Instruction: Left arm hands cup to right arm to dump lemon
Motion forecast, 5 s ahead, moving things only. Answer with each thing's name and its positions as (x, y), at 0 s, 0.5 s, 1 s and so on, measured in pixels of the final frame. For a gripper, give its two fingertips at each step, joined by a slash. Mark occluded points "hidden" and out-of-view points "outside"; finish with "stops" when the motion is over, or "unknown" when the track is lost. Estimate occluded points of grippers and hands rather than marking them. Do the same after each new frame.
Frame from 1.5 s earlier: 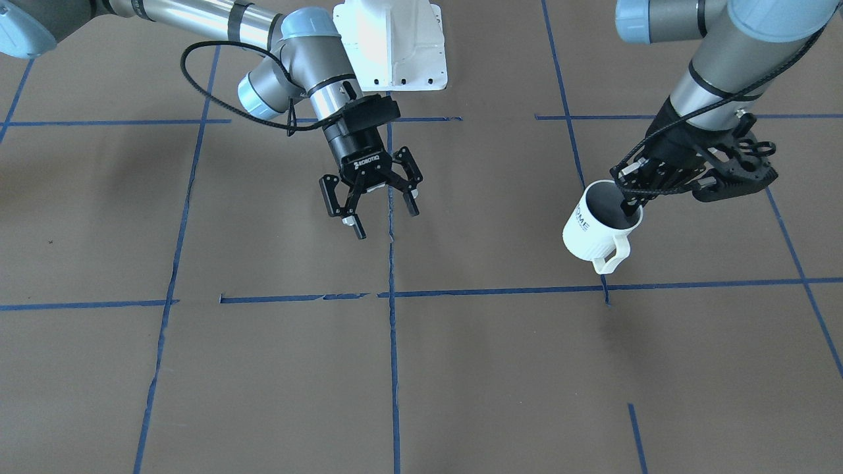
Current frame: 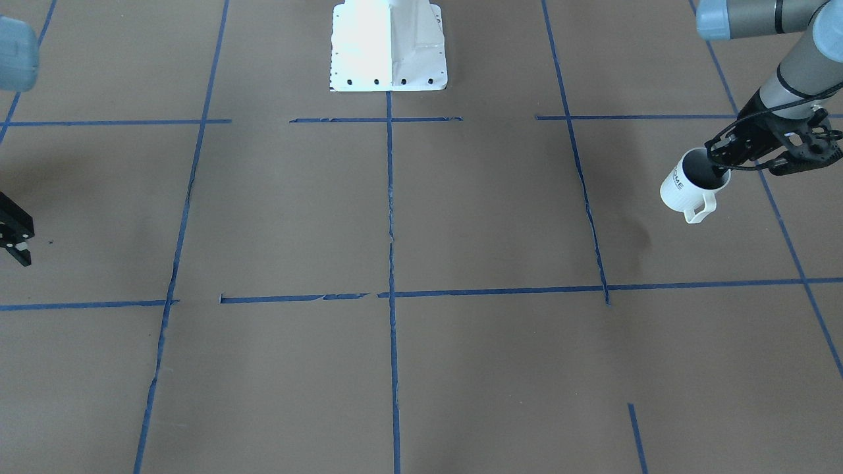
white mug: (694, 184) (692, 192) (690, 200) stops
robot's left gripper: (719, 172)/(717, 173) (720, 197)/(718, 197) (712, 197)/(711, 197) (718, 197)/(707, 198) (805, 191)/(756, 192) outside outside outside stops
robot's right gripper: (25, 271)/outside outside outside outside outside outside outside outside outside outside outside

